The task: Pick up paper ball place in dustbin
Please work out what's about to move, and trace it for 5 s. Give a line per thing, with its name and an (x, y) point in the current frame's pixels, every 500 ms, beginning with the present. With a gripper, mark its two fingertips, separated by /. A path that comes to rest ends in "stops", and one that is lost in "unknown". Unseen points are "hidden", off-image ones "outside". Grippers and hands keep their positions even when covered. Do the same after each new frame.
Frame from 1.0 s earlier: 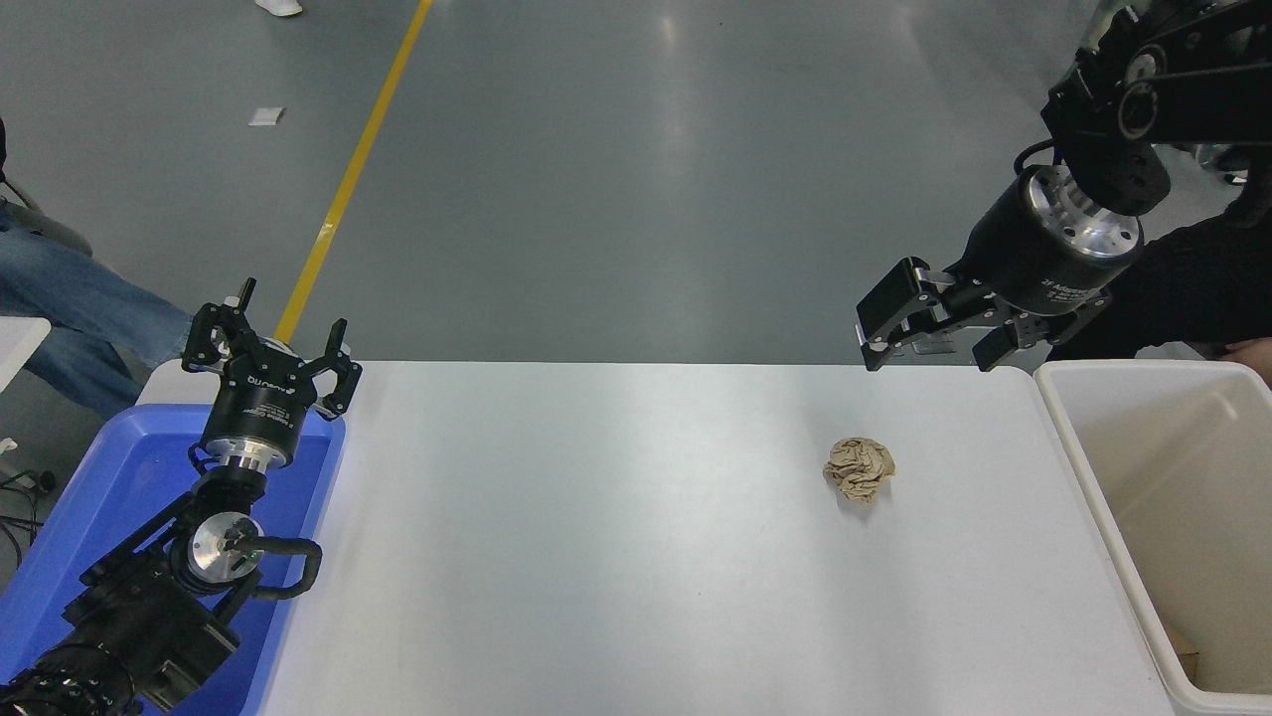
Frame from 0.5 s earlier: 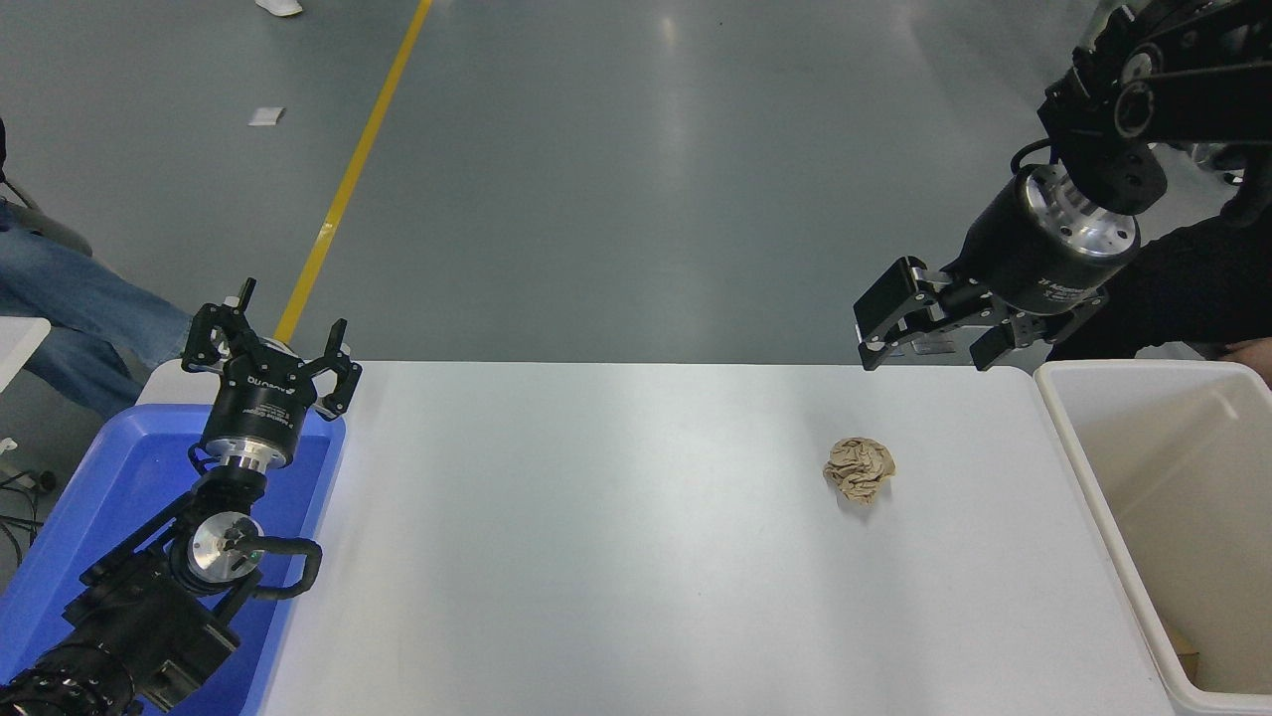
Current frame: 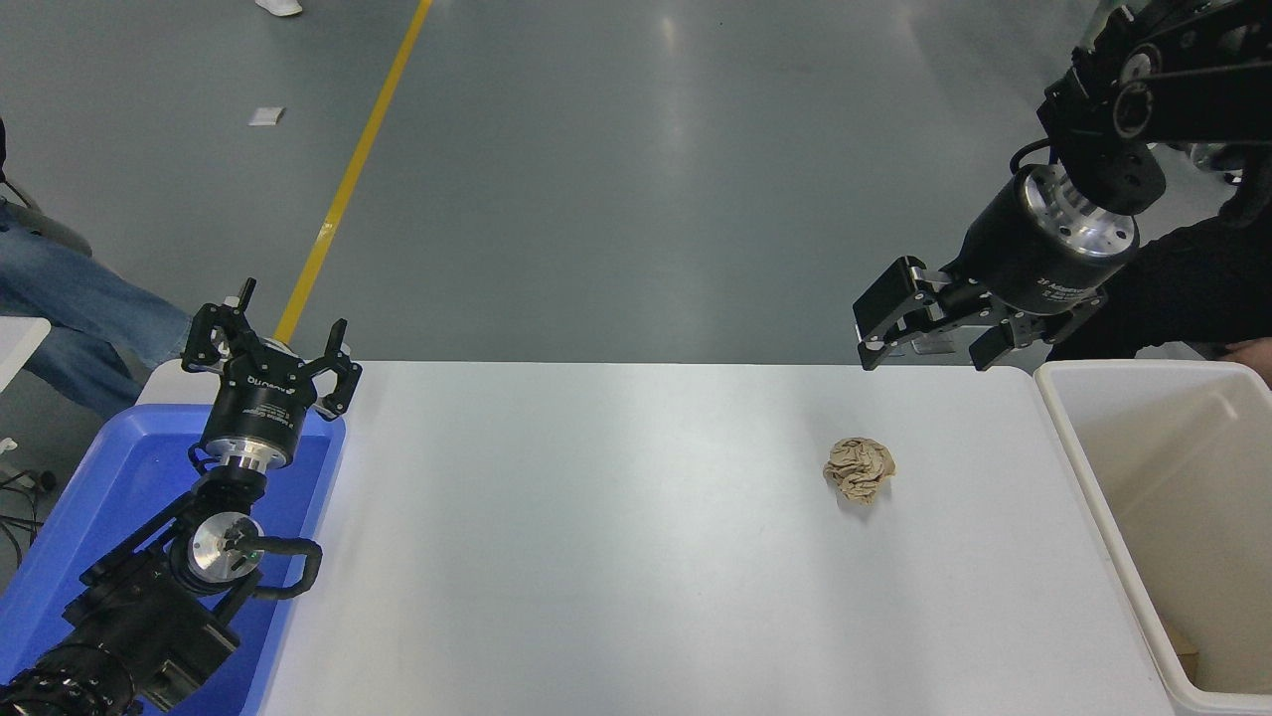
crumpled brown paper ball: (861, 469) (861, 469) (861, 469) (861, 469) (861, 469) (861, 469) (861, 469) (861, 469) (861, 469) (848, 462) (882, 416)
robot's right gripper: (873, 362)/(976, 364) (871, 355)/(974, 357) (863, 337)/(964, 350) (860, 310)/(960, 333) (867, 343)/(961, 356) (843, 362)/(925, 366) (854, 393)/(929, 397) (841, 431)/(912, 439) (836, 456)/(897, 467) (862, 458)/(862, 458) (891, 421)/(891, 421)

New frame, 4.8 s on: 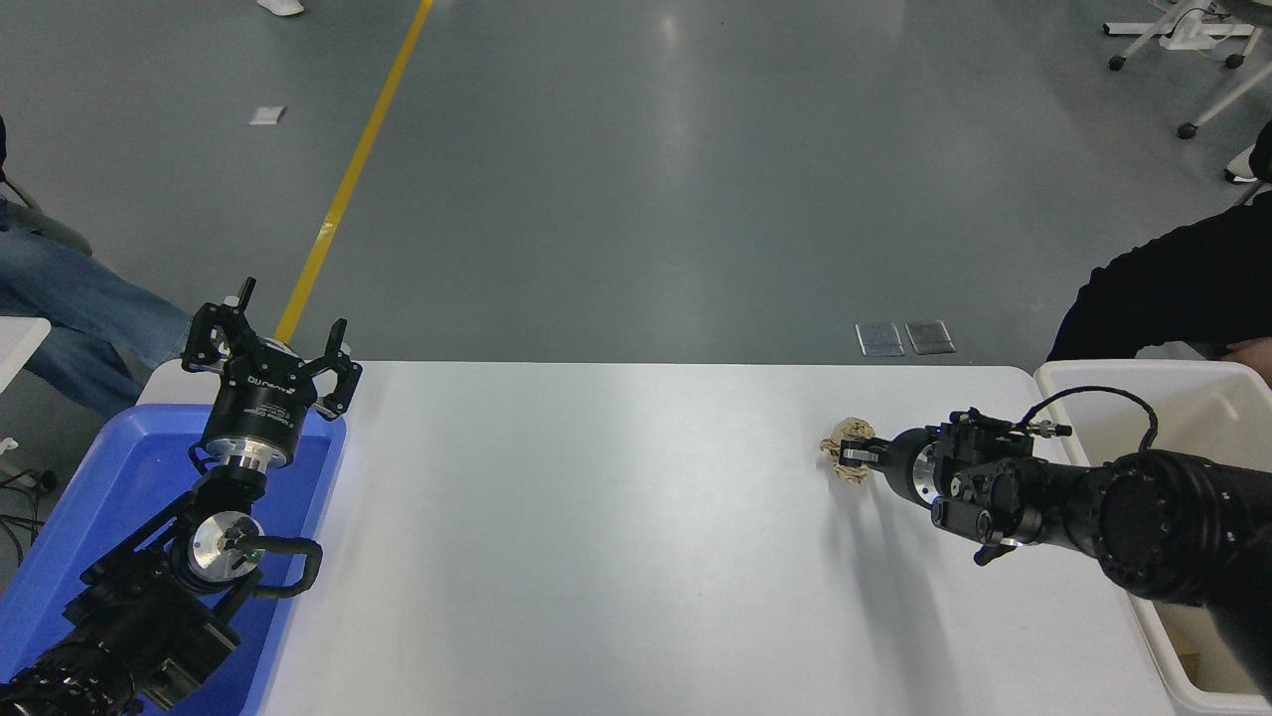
crumpled brown paper ball: (851, 450) (934, 361) (953, 296) (949, 262) (963, 262) (1075, 272) (1213, 321) (1210, 440) (1195, 502) (1169, 511) hidden
robot's right gripper: (865, 447)/(865, 447) (956, 368)/(956, 368) (977, 286)/(977, 286) (969, 241)/(969, 241) (970, 256)/(970, 256) (1099, 246)/(1099, 246) (1243, 305)/(1243, 305) (1245, 433)/(1245, 433) (1211, 505)/(1222, 514) (1189, 468)/(1262, 524) (1182, 366)/(1251, 419)

